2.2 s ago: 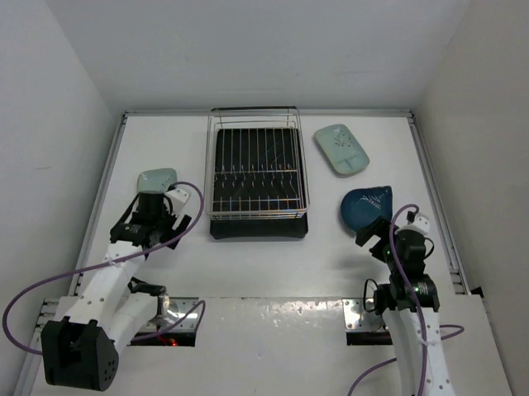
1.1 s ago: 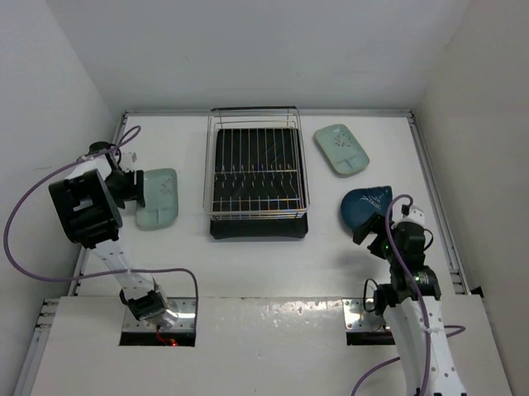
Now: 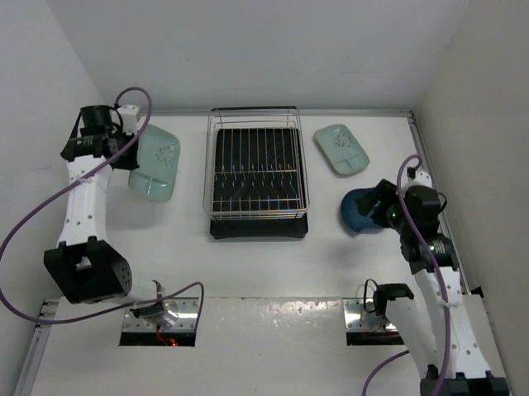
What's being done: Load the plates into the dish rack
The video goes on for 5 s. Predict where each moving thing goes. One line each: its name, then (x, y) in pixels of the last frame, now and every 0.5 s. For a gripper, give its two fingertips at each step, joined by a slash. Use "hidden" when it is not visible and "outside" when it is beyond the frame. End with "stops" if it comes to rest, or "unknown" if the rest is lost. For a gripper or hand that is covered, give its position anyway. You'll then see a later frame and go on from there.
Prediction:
pale green rectangular plate: (155, 162) (195, 169) (219, 177) (232, 183) (232, 181) (236, 174) (241, 165) (245, 172) (241, 162) (234, 150) (233, 163)
robot's left gripper: (137, 163)/(137, 163) (183, 155)/(183, 155) (210, 160)/(210, 160) (227, 170)/(227, 170) (235, 171)/(238, 177) (235, 135)/(256, 162) (178, 136)/(206, 147) (179, 161)/(204, 167) (184, 166)/(205, 172) (187, 171)/(202, 176) (185, 172)/(201, 177)
robot's right gripper: (356, 199)/(373, 207) (253, 149)/(272, 153) (221, 141)/(240, 152) (229, 156)/(237, 163) (238, 161)/(239, 162) (248, 150)/(248, 151) (241, 142)/(242, 143) (243, 154)/(243, 155) (243, 143)/(244, 143) (234, 131)/(235, 131) (235, 143)/(235, 143)

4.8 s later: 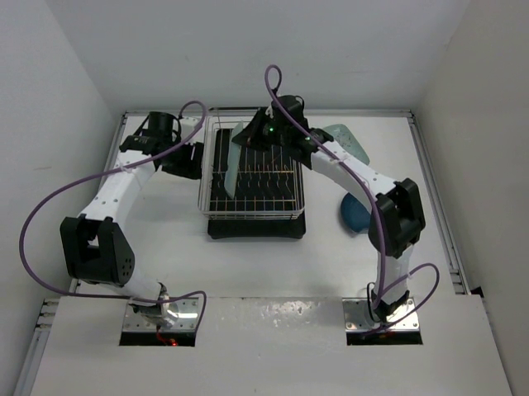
pale green rectangular plate: (234, 160) (232, 166) (233, 170) stops
pale green rectangular plate: (341, 149) (341, 149) (341, 149) (341, 149) (341, 149) (341, 149) (341, 149) (341, 149) (347, 150) (348, 165) (340, 173)
robot's right gripper: (234, 139)/(235, 140) (231, 145)/(232, 145) (228, 152)/(229, 152) (232, 153)/(233, 153) (237, 146)/(240, 148) (227, 137)/(238, 143) (319, 132)/(333, 133) (330, 173)/(345, 170) (342, 164)/(342, 164) (339, 186)/(340, 185) (324, 182)/(335, 177)

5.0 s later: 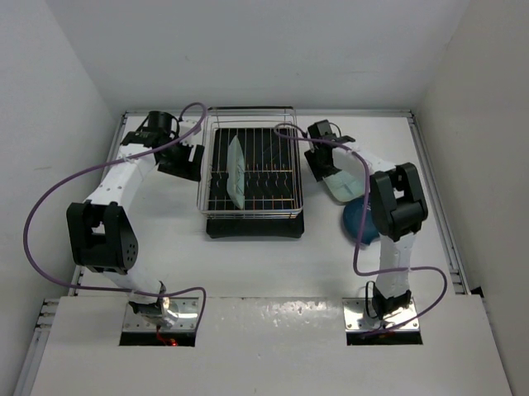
pale green rectangular plate: (340, 174) (343, 171) (358, 156) (312, 155) (252, 160) (252, 166) (254, 172) stops
robot's right gripper: (323, 179)/(334, 173) (325, 174)/(326, 174) (345, 152)/(346, 152) (346, 124)/(347, 124) (257, 144)/(258, 144) (253, 150)/(254, 150) (255, 158)/(256, 159) (255, 158)/(256, 158) (247, 151)/(255, 154) (341, 150)/(368, 160) (341, 213)/(362, 217)

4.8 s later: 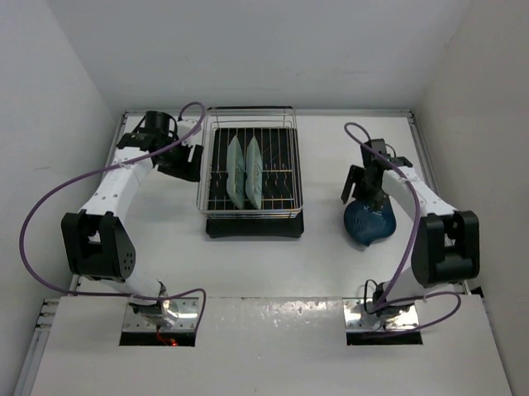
dark blue leaf-shaped plate: (369, 219) (369, 219) (380, 224) (363, 195) (318, 173) (276, 166) (274, 165) (273, 168) (275, 174) stops
robot's right gripper: (346, 203)/(369, 209) (341, 220)/(357, 221) (359, 222)/(360, 221) (345, 188)/(346, 188) (321, 141)/(322, 141) (271, 152)/(272, 153) (270, 149)/(270, 149) (271, 150)/(272, 150) (274, 159)/(275, 159) (269, 158)/(274, 161) (261, 157)/(273, 159)

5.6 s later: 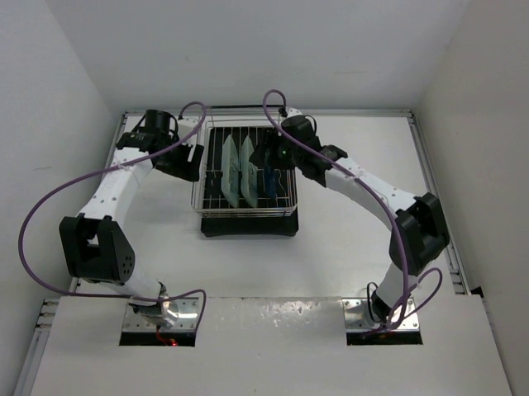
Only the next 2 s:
robot's left gripper: (180, 172)/(199, 179) (179, 168)/(198, 175) (142, 163)/(165, 167) (129, 199)/(153, 200) (128, 195)/(153, 196)
robot's right gripper: (252, 158)/(271, 160) (253, 148)/(281, 146) (356, 159)/(387, 169) (376, 205)/(407, 218) (375, 205)/(406, 218)

